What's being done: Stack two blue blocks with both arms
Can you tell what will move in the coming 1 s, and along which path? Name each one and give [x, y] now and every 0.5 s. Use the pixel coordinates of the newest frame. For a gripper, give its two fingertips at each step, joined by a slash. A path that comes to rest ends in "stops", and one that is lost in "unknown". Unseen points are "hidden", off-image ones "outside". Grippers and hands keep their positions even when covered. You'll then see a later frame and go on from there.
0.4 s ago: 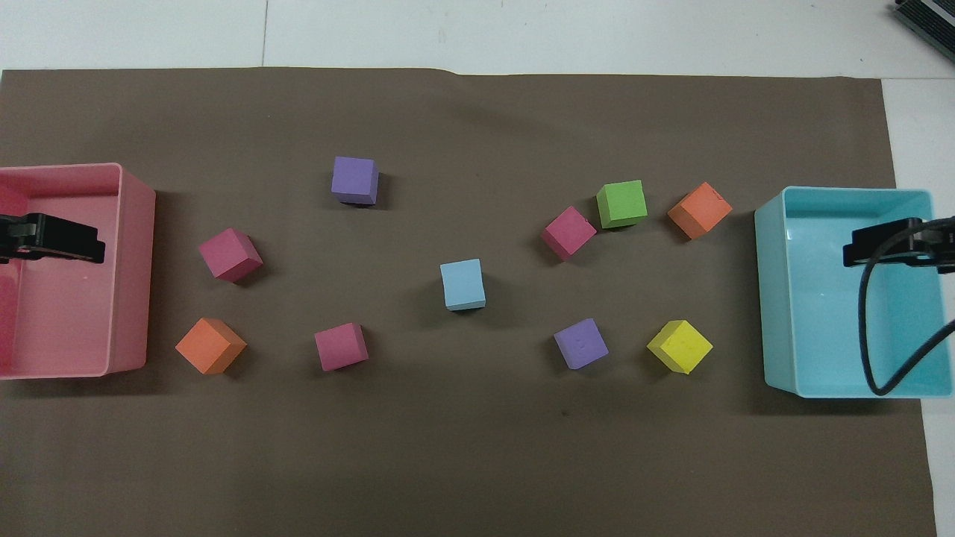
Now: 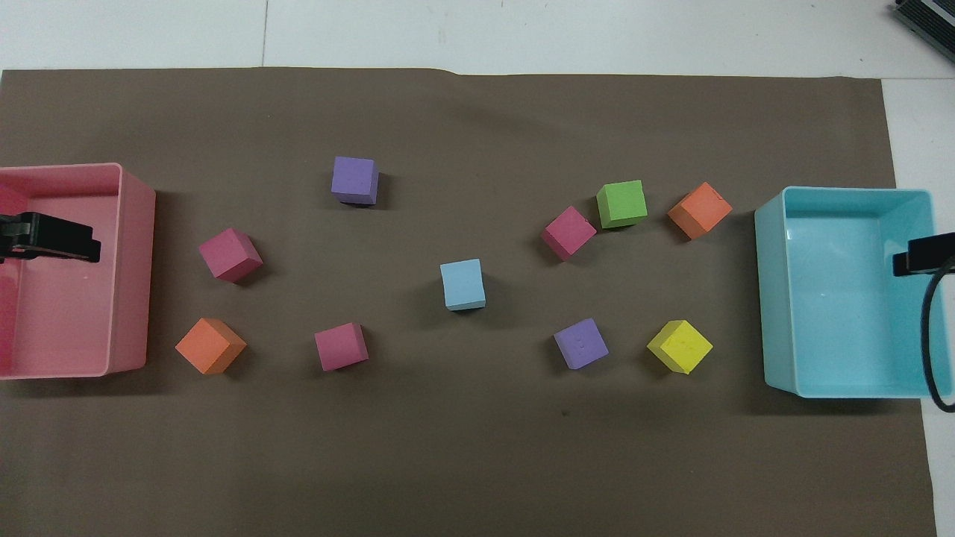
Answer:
robot's right gripper: outside/[900, 264] [951, 276]/[866, 275] [946, 275]/[862, 275]

